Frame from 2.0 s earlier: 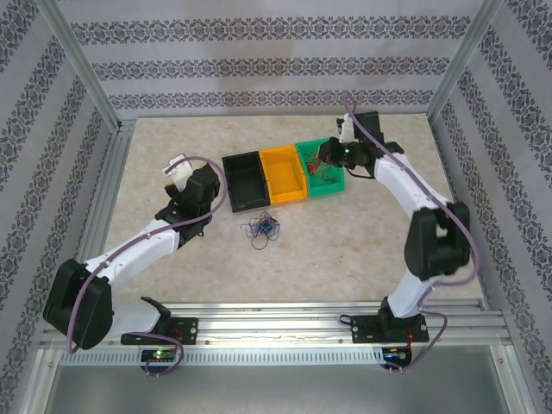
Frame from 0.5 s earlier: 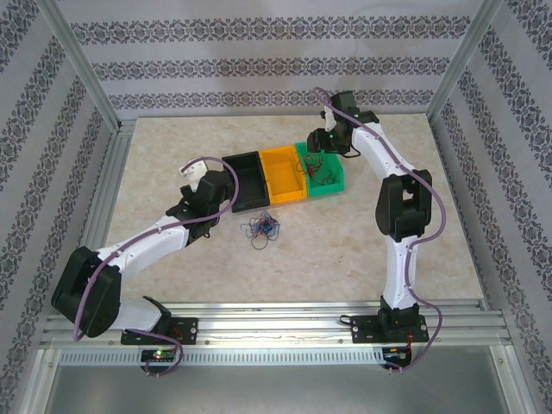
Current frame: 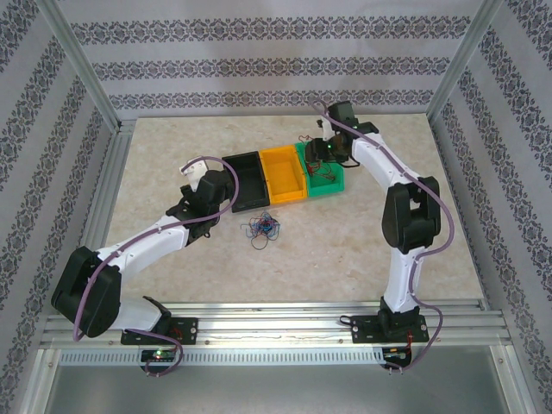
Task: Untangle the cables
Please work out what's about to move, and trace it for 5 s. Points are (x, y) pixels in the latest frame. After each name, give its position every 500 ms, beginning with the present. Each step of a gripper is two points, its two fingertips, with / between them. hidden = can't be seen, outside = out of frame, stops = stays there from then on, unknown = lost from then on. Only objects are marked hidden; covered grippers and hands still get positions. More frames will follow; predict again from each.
green bin: (320, 167) (320, 167) (320, 167) (320, 167) (320, 167) (320, 167) (321, 169) (325, 178) stops
red cable: (317, 164) (317, 165) (317, 165) (317, 165) (315, 164) (317, 166) (321, 174) (323, 180) stops
robot's right gripper: (309, 157)/(325, 157) (294, 137)/(309, 136) (297, 137)/(305, 136) (297, 137)/(305, 136) (301, 141)/(301, 141) (311, 140)/(311, 140) (322, 159)/(323, 159) (322, 162)/(322, 162) (324, 157)/(324, 157) (332, 184)/(332, 184) (328, 174)/(328, 174)

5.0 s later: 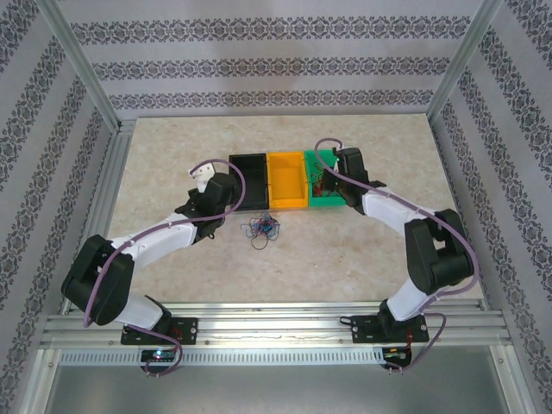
red cable: (264, 227) (264, 227) (264, 227) (264, 227) (264, 227) (264, 227) (264, 227) (264, 227) (282, 220) (289, 212) (295, 209)
blue cable: (262, 227) (262, 227) (262, 227) (262, 227) (262, 227) (262, 227) (263, 228) (263, 229) (282, 223) (289, 216) (292, 215)
blue and black cable bundle: (261, 229) (261, 229) (261, 229) (261, 229) (261, 229) (261, 229) (261, 229) (261, 229) (279, 223) (287, 215) (290, 214)
robot's left gripper: (203, 188)/(227, 180) (203, 188)/(227, 180) (203, 188)/(227, 180) (203, 188)/(227, 180) (215, 194)/(240, 191) (218, 204)/(241, 203) (219, 207)/(242, 207) (219, 210)/(242, 209) (229, 219)/(250, 223) (255, 224)/(273, 233) (283, 215)/(298, 224)
robot's right gripper: (328, 174)/(329, 174) (322, 168)/(322, 168) (319, 173)/(322, 173) (320, 161)/(332, 163) (286, 192)/(297, 190) (263, 231)/(271, 227) (266, 223)/(274, 219) (267, 224)/(271, 222) (285, 206)/(286, 206) (295, 195)/(296, 195) (297, 194)/(297, 194)

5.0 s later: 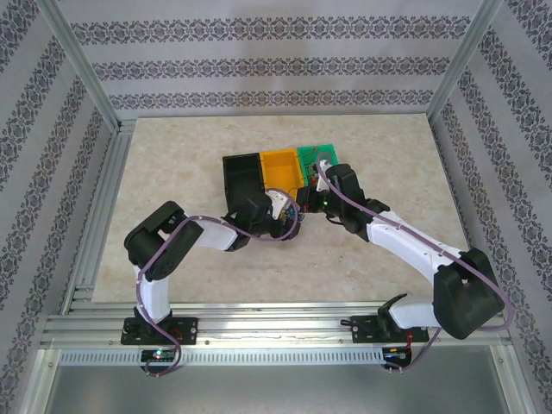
red cable: (295, 209) (302, 204) (323, 198) (397, 184) (401, 168) (360, 164) (339, 161) (349, 148) (359, 145) (411, 172) (464, 200)
blue cable: (292, 215) (295, 210) (276, 216) (264, 218) (271, 224) (279, 225) stops
blue and black cable bundle: (290, 214) (292, 211) (272, 215) (260, 218) (268, 224) (276, 225) stops
robot's left gripper: (284, 215)/(298, 224) (285, 219)/(285, 219) (259, 220)/(259, 220) (249, 230)/(249, 230) (254, 236)/(254, 237) (267, 232)/(267, 233) stops
robot's right gripper: (297, 194)/(297, 194) (330, 182)/(331, 182) (384, 189)/(385, 189) (410, 184)/(410, 185) (412, 174)/(412, 174) (367, 138)/(368, 138) (339, 140)/(339, 140) (363, 119)/(364, 119) (378, 122)/(379, 122) (422, 127)/(423, 127) (445, 149)/(446, 150)

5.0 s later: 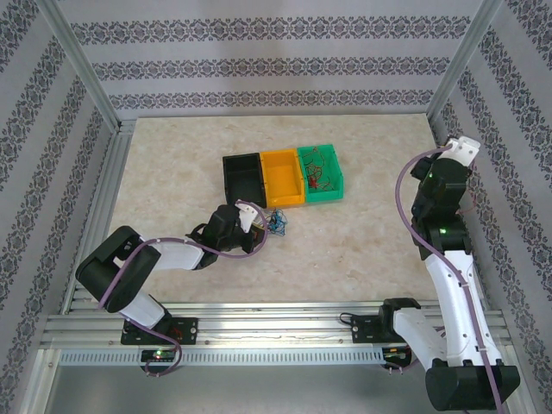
red cable: (464, 200) (367, 155) (344, 157) (344, 143) (334, 157) (323, 172) (320, 172) stops
robot's right gripper: (446, 150)/(446, 150) (391, 139)/(392, 140) (355, 133)/(356, 133) (360, 120)/(361, 120) (340, 132)/(341, 132) (343, 149)/(344, 149) (315, 153)/(316, 153) (315, 160)/(315, 160) (317, 171)/(317, 171) (317, 156)/(325, 160) (327, 150)/(338, 154)

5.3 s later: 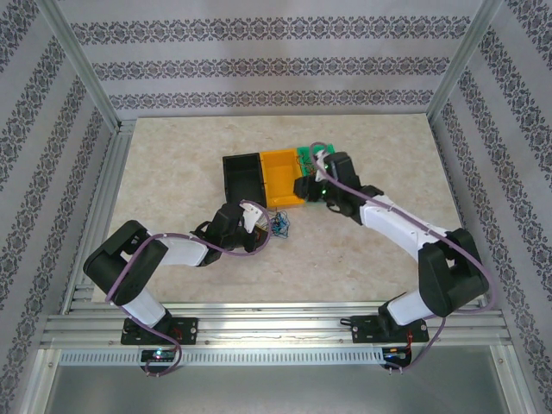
blue cable: (279, 223) (283, 220) (287, 216) (299, 215) (312, 216) (369, 173) (381, 177) (321, 163) (290, 177) (280, 146) (282, 160)
blue and black cable bundle: (277, 223) (275, 222) (273, 220) (266, 218) (250, 221) (249, 219) (254, 216) stops
robot's left gripper: (267, 233)/(268, 233) (267, 233)/(268, 233) (263, 229)/(264, 230) (244, 224)/(244, 225) (229, 227)/(229, 227) (226, 223)/(227, 223) (237, 229)/(238, 229) stops
robot's right gripper: (296, 185)/(306, 185) (276, 218)/(283, 217) (306, 206)/(306, 206) (378, 202)/(379, 203) (387, 196)/(388, 197) (415, 153)/(416, 153) (379, 140)/(379, 140) (309, 119)/(309, 119) (292, 135)/(292, 135) (297, 110)/(297, 110) (291, 116)/(292, 116)

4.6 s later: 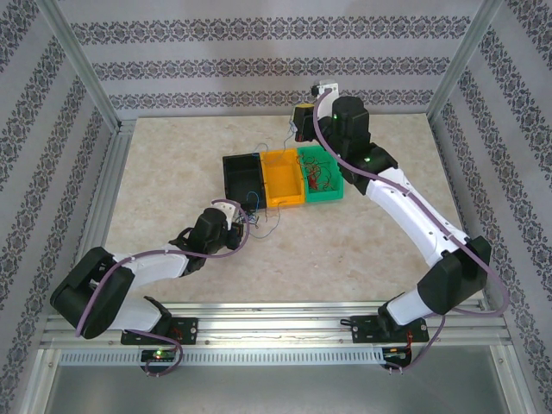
blue cable: (279, 141) (283, 162) (278, 160) (292, 156) (282, 162) (279, 177) stops
blue and black cable bundle: (257, 218) (257, 218) (257, 218) (257, 218) (257, 218) (257, 218) (257, 218) (257, 218) (257, 218) (258, 219) (266, 225)
robot's right gripper: (297, 108)/(297, 108) (291, 118)/(291, 118) (293, 122)/(293, 122) (308, 118)/(308, 118) (291, 126)/(292, 126) (280, 153)/(280, 153) (276, 166)/(283, 165) (284, 158)/(298, 156) (272, 222)/(285, 219) (278, 220)/(279, 220) (327, 218)/(328, 218)

